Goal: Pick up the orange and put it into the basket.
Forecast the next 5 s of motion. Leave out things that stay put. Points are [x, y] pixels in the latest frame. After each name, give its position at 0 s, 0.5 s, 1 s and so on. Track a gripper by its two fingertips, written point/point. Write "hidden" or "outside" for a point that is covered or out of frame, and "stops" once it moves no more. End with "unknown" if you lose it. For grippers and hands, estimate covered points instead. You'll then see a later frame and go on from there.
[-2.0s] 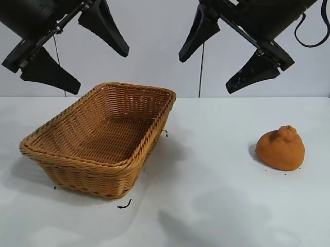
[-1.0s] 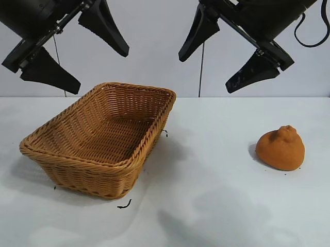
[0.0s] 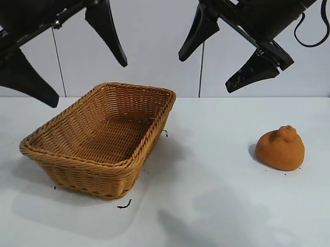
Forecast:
brown wicker basket: [99, 139] [99, 139] [99, 139] [99, 139] [99, 139] [99, 139] [99, 136] [97, 126] [121, 124] [137, 129] [137, 138]
left gripper: [56, 105]/[125, 65] [30, 114]/[91, 68] [45, 158]/[95, 113] [46, 181]/[88, 136] [59, 197]/[95, 151] [66, 197]/[93, 160] [67, 181]/[78, 160] [52, 160]/[59, 142] [51, 140]/[61, 133] [59, 135]/[70, 132] [61, 140]/[73, 138]

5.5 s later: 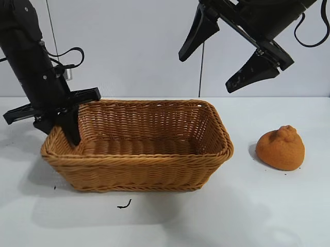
left gripper: [63, 146]/[76, 144] [34, 127]/[80, 123] [12, 94]/[54, 90] [0, 72]/[22, 69] outside outside outside outside outside outside outside
right gripper: [181, 60]/[229, 91] [181, 60]/[229, 91] [181, 60]/[229, 91] [181, 60]/[229, 91] [181, 60]/[229, 91] [181, 60]/[229, 91] [181, 60]/[229, 91] [195, 68]/[244, 91] [264, 49]/[315, 69] [263, 91]/[314, 100] [262, 135]/[312, 138]

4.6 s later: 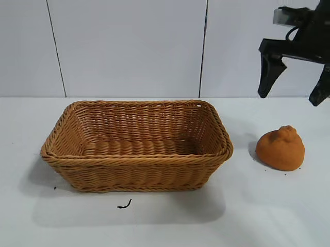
orange with knobby top: [280, 149] [281, 149] [284, 134] [288, 106] [247, 58] [163, 73] [144, 111] [143, 130] [143, 145] stops
right gripper: [262, 97]/[313, 104] [262, 140]/[312, 142] [269, 141]/[306, 139] [286, 113]/[302, 105] [244, 66]/[258, 60] [162, 83]/[175, 75] [139, 104]/[160, 96] [132, 91]/[168, 83] [128, 67]/[175, 59] [199, 60]/[243, 56] [270, 69]/[313, 69]

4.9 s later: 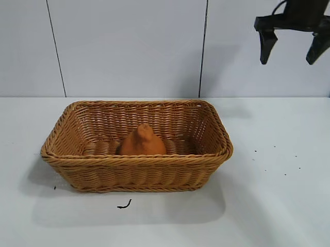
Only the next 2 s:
right gripper: [263, 64]/[310, 64] [290, 85]/[325, 85] outside outside outside

